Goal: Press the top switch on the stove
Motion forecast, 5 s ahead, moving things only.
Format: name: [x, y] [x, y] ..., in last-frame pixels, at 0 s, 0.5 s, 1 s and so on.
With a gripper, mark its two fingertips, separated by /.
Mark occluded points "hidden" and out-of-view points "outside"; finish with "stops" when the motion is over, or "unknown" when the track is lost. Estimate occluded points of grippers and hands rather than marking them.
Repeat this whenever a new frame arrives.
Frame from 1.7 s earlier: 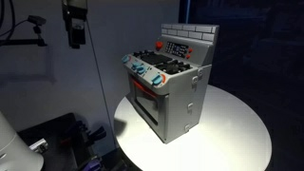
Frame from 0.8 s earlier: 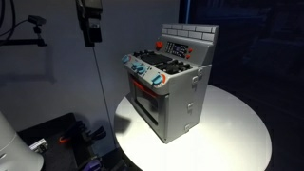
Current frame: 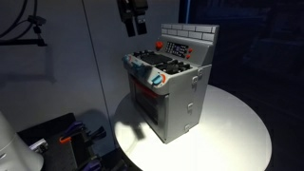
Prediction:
black robot gripper: [132, 36]/[142, 34] [159, 36]/[172, 37] [167, 39]/[180, 41] [174, 41]/[186, 45] [180, 44]/[191, 49] [181, 48]/[192, 54] [182, 50]/[192, 56] [184, 51]/[194, 56] [186, 52]/[195, 56] stops

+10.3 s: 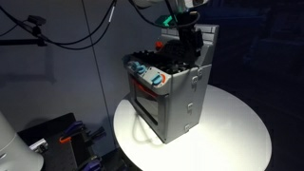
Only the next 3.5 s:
black robot gripper: [192, 53]/[198, 56] [193, 52]/[199, 55] [195, 52]/[200, 55] [196, 52]/[201, 55] [193, 51]/[199, 54] [174, 50]/[182, 54] [150, 54]/[155, 56] [133, 53]/[137, 55]

